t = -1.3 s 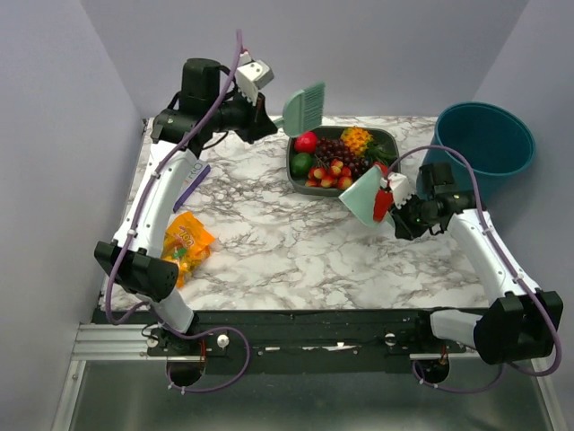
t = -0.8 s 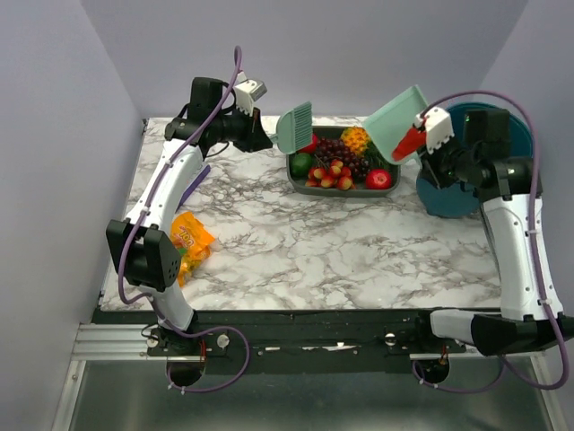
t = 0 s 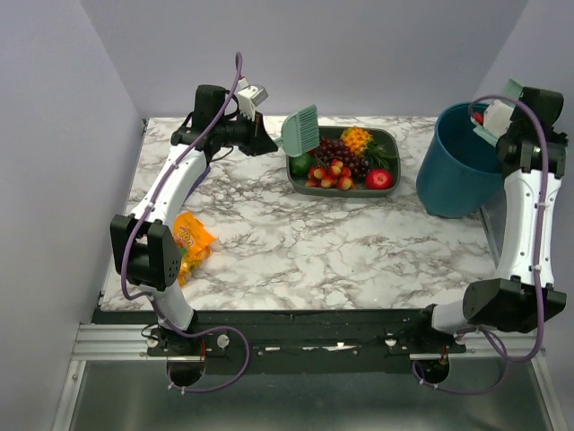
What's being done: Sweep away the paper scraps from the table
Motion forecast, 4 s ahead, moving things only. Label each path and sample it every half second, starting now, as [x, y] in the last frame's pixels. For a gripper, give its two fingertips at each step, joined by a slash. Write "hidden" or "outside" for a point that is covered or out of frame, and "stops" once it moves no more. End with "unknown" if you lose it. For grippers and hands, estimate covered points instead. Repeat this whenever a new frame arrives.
green hand brush: [293, 134] [297, 131] [297, 132] [293, 138] [284, 177] [279, 222] [278, 240] stops
green dustpan: [506, 115] [520, 123] [526, 114] [480, 85] [387, 155] [356, 236] [357, 253] stops
robot's left gripper: [277, 146]/[277, 146] [281, 144]/[281, 144] [283, 141]/[283, 141] [276, 147]/[276, 147] [269, 184]/[269, 184] [262, 230]/[262, 230] [245, 239]/[264, 235] [234, 209]/[256, 213] [213, 151]/[238, 158]
robot's right gripper: [555, 151]/[561, 144] outside [568, 139]/[570, 132] [549, 109]/[555, 101] [395, 191]/[399, 186] [387, 269]/[389, 265] [387, 275]/[393, 262] [377, 225]/[396, 202] [388, 135]/[422, 118]

